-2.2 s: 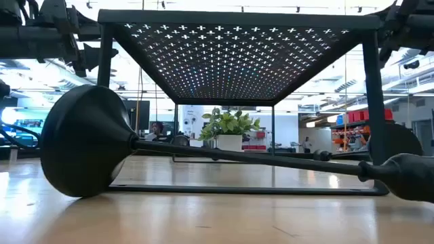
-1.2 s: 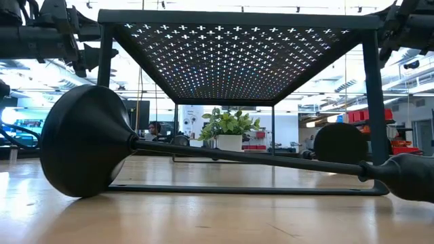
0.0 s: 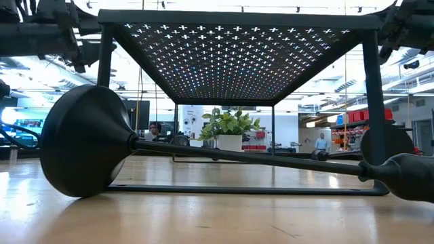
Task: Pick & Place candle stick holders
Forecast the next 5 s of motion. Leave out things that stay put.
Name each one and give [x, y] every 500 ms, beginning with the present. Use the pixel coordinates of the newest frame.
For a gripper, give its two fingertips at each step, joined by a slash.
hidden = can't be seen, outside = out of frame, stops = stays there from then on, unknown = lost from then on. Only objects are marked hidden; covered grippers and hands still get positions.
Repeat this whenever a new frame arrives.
black candlestick holder: [368, 147] [371, 147] [355, 147] [340, 148] [343, 147] [360, 147] [361, 147] [351, 148] [342, 148] [340, 147] [355, 147]
robot's left gripper: [119, 46]/[118, 26] [111, 7]/outside [131, 31]/[126, 9] [163, 38]/[171, 31] [172, 76]/[176, 85] [187, 103]/[179, 119] [191, 122]/[181, 137] [196, 132]/[186, 147] [196, 135]/[187, 150] [201, 134]/[194, 149] [198, 140]/[191, 152]
robot's right gripper: [346, 21]/[345, 25] [346, 20]/[345, 24] [346, 19]/[344, 24] [343, 23]/[341, 27] [343, 22]/[341, 27] [348, 13]/[346, 18] stops

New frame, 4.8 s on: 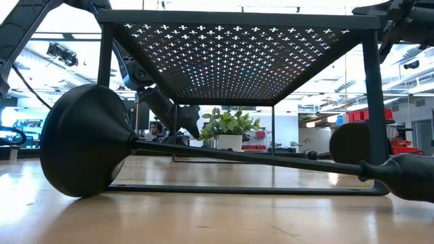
black candlestick holder: [193, 148] [193, 148] [193, 148] [192, 146] [189, 120] [176, 75] [164, 34] [160, 13] [172, 18] [182, 28] [190, 37]
black candlestick holder: [349, 147] [365, 147] [361, 147] [355, 147] [347, 148] [352, 147] [359, 147] [367, 147] [359, 147] [344, 147] [342, 148]
robot's left gripper: [201, 139]/[192, 153] [199, 141]/[194, 149] [205, 148]/[201, 155] [195, 154]/[195, 154] [185, 138]/[185, 138] [185, 89]/[185, 89] [188, 2]/[188, 2] outside [195, 18]/[195, 18] [203, 34]/[203, 34] [205, 46]/[205, 46]
robot's right gripper: [349, 11]/[347, 16] [349, 11]/[347, 16] [350, 9]/[348, 14] [350, 9]/[348, 14] [350, 9]/[348, 14] [350, 9]/[348, 14] [349, 9]/[346, 15] [350, 8]/[346, 14] [337, 24]/[335, 30] [337, 21]/[335, 26] [338, 20]/[335, 25]

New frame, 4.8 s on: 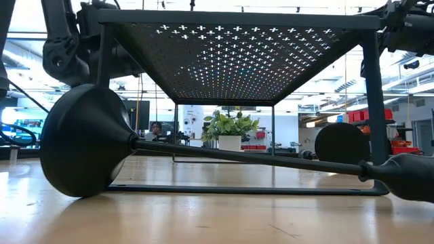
black candlestick holder: [188, 35] [193, 40] [197, 46] stops
black candlestick holder: [336, 148] [350, 147] [363, 147] [364, 147] [353, 147] [348, 147] [349, 147] [357, 147] [366, 147] [357, 147] [345, 147]
robot's left gripper: [206, 46]/[206, 46] [214, 44]/[214, 44] [215, 55]/[215, 55] [215, 61]/[215, 57] [216, 58]/[213, 48] [190, 52]/[185, 41] [161, 44]/[153, 31] stops
robot's right gripper: [337, 20]/[335, 26] [338, 19]/[335, 25] [338, 19]/[335, 25] [340, 15]/[337, 21] [339, 20]/[336, 26] [343, 23]/[339, 30] [345, 74]/[345, 79] [358, 102]/[360, 104] [356, 129]/[362, 133] [343, 140]/[351, 143] [324, 148]/[335, 151]

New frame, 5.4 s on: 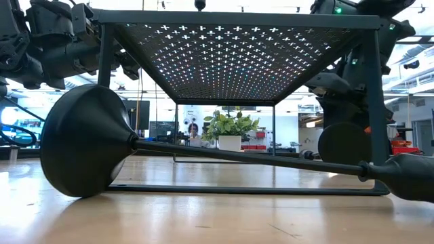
black candlestick holder: [339, 148] [355, 148] [370, 148] [380, 148] hidden hidden hidden [226, 0] stops
robot's left gripper: [161, 45]/[152, 31] [161, 45]/[152, 31] [161, 45]/[152, 31] [161, 45]/[151, 30] [153, 29]/[133, 11] outside outside outside outside outside outside
robot's right gripper: [321, 147]/[333, 150] [332, 151]/[344, 153] [343, 170]/[354, 172] [347, 167]/[347, 168] [304, 61]/[304, 61] outside outside outside outside stops

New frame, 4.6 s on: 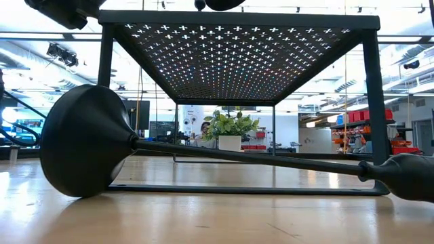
black candlestick holder: [224, 1] [226, 1] [224, 4] [208, 12] [194, 20] [188, 27] [188, 29] [191, 33] stops
robot's left gripper: outside outside outside outside outside outside outside outside outside [190, 4]/outside outside
robot's right gripper: outside outside outside outside outside stops

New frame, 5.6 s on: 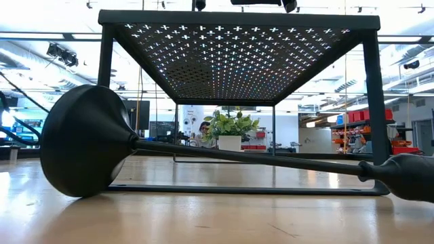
black candlestick holder: [191, 33] [191, 33] [191, 33] [191, 33] [191, 33] hidden hidden hidden hidden hidden [197, 39]
robot's left gripper: outside outside [156, 4]/outside outside outside [202, 70]/[199, 68] [200, 101]/[196, 105] [200, 118]/[195, 126] [204, 73]/[196, 68] [206, 110]/[200, 118] [197, 163]/[188, 182]
robot's right gripper: outside outside outside outside outside/[258, 11] outside stops

